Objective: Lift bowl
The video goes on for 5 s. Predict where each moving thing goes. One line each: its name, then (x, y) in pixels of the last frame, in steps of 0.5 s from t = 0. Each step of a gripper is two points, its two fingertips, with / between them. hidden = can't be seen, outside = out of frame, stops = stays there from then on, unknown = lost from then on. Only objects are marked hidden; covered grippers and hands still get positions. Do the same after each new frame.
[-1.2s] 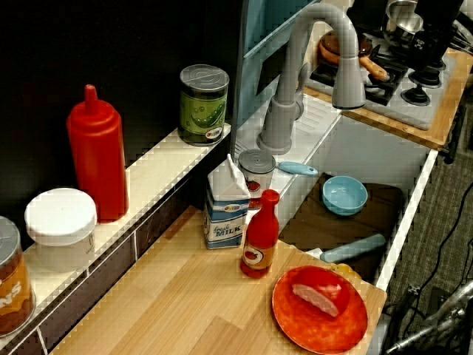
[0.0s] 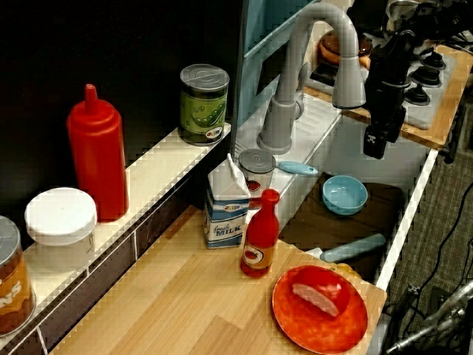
black robot gripper: (372, 158)/(389, 142) (362, 178)/(376, 162) (352, 197)/(361, 180) (341, 212)/(343, 193) (342, 217)/(342, 196) (346, 219)/(344, 197) (345, 221)/(345, 199) (338, 221)/(342, 202) (335, 222)/(341, 205) (340, 224)/(345, 210) (345, 226)/(348, 214)

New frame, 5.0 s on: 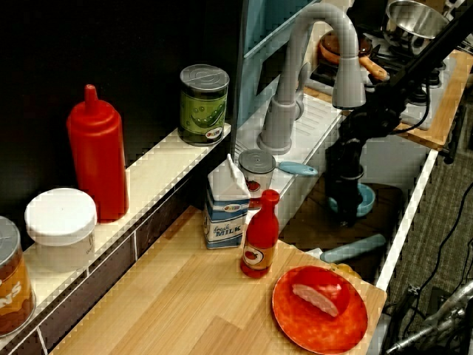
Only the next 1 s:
light blue bowl: (352, 199) (362, 166) (373, 132)
black robot gripper: (345, 226)/(348, 214) (354, 192)/(356, 182) (364, 158)/(365, 150)

